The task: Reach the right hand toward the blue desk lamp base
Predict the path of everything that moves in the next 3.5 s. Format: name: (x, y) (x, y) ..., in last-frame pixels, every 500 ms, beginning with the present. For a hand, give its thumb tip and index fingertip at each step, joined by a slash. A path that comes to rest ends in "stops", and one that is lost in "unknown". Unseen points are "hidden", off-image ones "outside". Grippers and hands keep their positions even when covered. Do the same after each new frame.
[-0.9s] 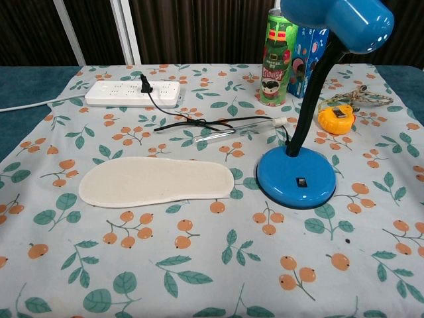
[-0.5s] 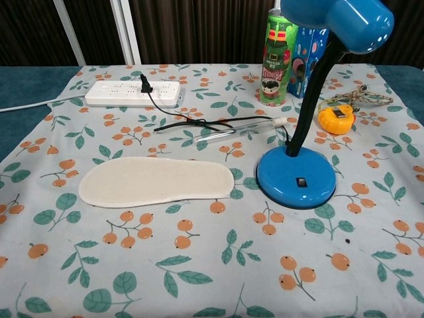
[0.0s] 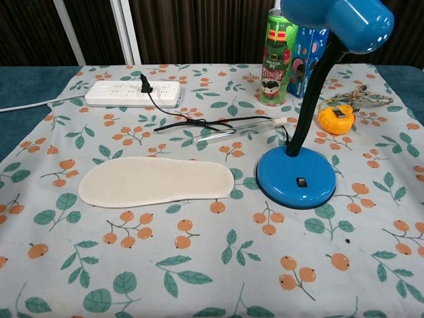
five-fingered robot hand: outside outside outside (371, 221)/(331, 164) (343, 228)/(307, 176) (335, 231)/(297, 180) (333, 233)/(297, 181) (337, 218)/(304, 170)

